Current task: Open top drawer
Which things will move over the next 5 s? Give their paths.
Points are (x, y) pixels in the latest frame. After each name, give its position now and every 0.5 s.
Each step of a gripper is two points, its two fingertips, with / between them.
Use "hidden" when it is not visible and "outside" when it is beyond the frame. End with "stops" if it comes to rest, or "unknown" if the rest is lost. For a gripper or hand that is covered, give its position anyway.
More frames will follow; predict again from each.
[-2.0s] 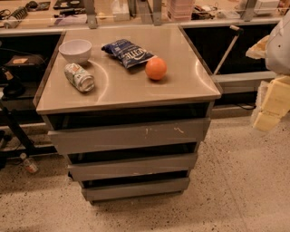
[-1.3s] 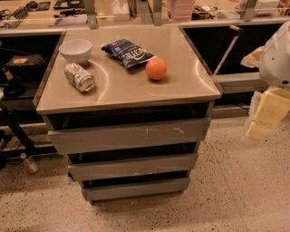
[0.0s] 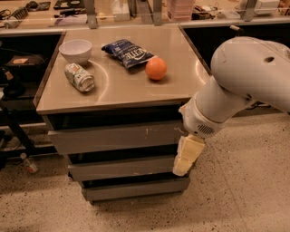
gray top drawer: (130, 131) (130, 131) (130, 131) (130, 131) (130, 131) (130, 133) (130, 134) (130, 137) stops
robot gripper with yellow fingers: (179, 174)/(177, 169) (174, 174)/(172, 169) (164, 171)/(162, 166) (163, 166)/(162, 162) (163, 161)/(162, 157) (162, 166)/(160, 161) (160, 171)/(159, 166) (164, 180)/(163, 174) (168, 185)/(166, 179) (159, 177)/(157, 171) (154, 172)/(153, 167)

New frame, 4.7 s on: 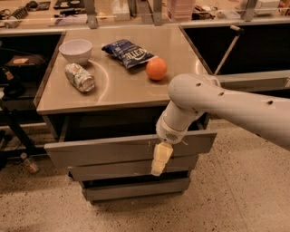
gray top drawer: (130, 138) (130, 138) (130, 140) (130, 144) (130, 147) (131, 148) (131, 150) (131, 152) (131, 155) (131, 157) (132, 160)
robot gripper with yellow fingers: (155, 175)/(154, 169) (153, 171)/(152, 165) (153, 168)/(152, 162) (154, 165)/(153, 159) (155, 163)/(154, 155) (155, 164)/(154, 157) (156, 167)/(155, 160) (158, 171)/(157, 164) (160, 174)/(159, 166) (163, 178)/(161, 170) (165, 183)/(164, 175)

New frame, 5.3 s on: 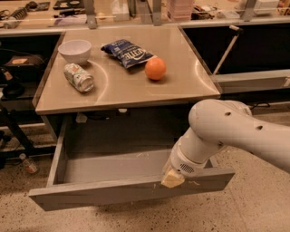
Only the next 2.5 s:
gray top drawer: (132, 162) (132, 164) (132, 166) (133, 168) (133, 169) (133, 170)
robot gripper with yellow fingers: (167, 186)/(165, 178) (168, 190)/(167, 181) (170, 193)/(169, 185) (172, 196)/(170, 187) (173, 198)/(172, 189) (173, 200)/(172, 191)

